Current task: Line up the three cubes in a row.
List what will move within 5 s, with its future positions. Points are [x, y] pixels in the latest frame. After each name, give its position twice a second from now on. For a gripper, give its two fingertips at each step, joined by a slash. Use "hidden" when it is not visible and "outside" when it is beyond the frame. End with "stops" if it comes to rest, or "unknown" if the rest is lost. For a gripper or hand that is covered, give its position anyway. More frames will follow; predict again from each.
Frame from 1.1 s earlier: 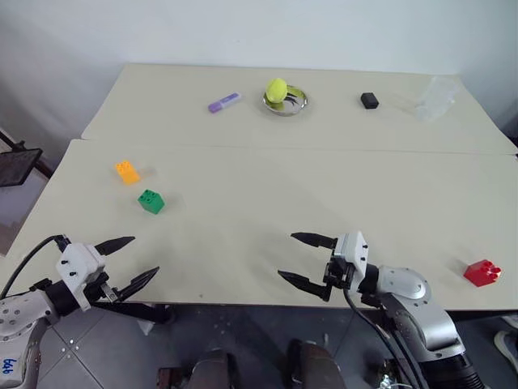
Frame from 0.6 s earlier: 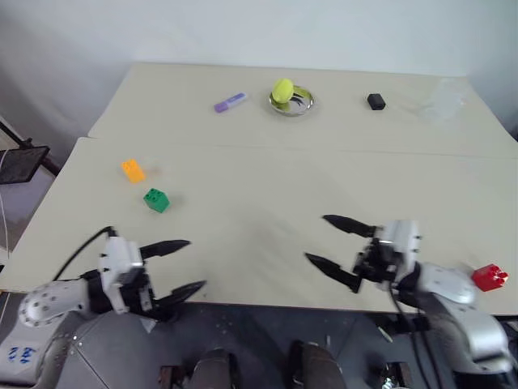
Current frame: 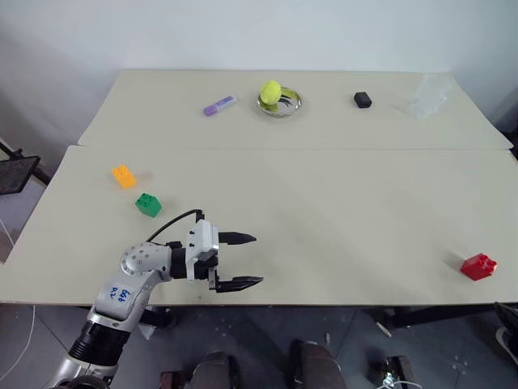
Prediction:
red toy brick: [478, 267] [489, 276] [482, 268] [344, 224] [287, 233] [288, 233] [289, 233] [285, 233] [288, 233] [289, 232] [284, 232]
green toy brick: [148, 205] [159, 201] [155, 203] [148, 205] [145, 206] [146, 205] [150, 204] [153, 209] [204, 219] [244, 227] [237, 233]
orange toy brick: [124, 176] [137, 172] [131, 174] [124, 177] [120, 177] [121, 176] [125, 175] [117, 177] [122, 176] [124, 175] [117, 177]
left gripper: [257, 239]/[264, 279] [251, 252]/[259, 291] [247, 249]/[256, 288] [237, 246]/[248, 284] [212, 250]/[228, 284] [107, 244]/[143, 258] [109, 221]/[140, 234] [146, 203]/[169, 213] [201, 211]/[215, 226] [240, 216]/[247, 238] [216, 211]/[223, 243]
right gripper: outside [482, 246]/[495, 274] [484, 257]/[461, 267] [343, 220]/[333, 234] [289, 220]/[286, 243] [321, 194]/[317, 233] [337, 208]/[328, 248] [328, 217]/[319, 258] [335, 226]/[325, 266] [340, 232]/[329, 271] [329, 230]/[321, 269]

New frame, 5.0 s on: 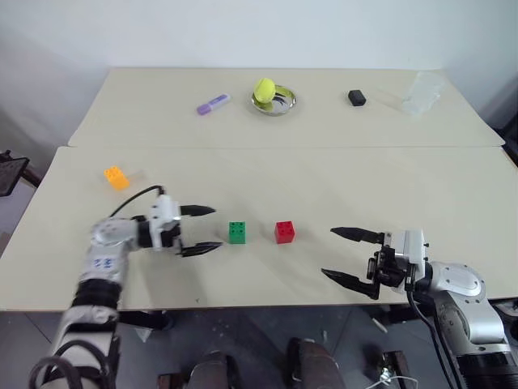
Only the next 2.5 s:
orange toy brick: [117, 177] [121, 176] [126, 173] [147, 190] [175, 208] [203, 227]
left gripper: [216, 211]/[223, 243] [150, 207]/[167, 218] [99, 200]/[123, 182] [131, 198]/[151, 190] [168, 207]/[181, 212] [206, 216]/[210, 234]
right gripper: [329, 230]/[321, 269] [324, 212]/[313, 251] [322, 189]/[307, 229] [326, 197]/[311, 237] [331, 202]/[316, 242] [337, 207]/[321, 246]

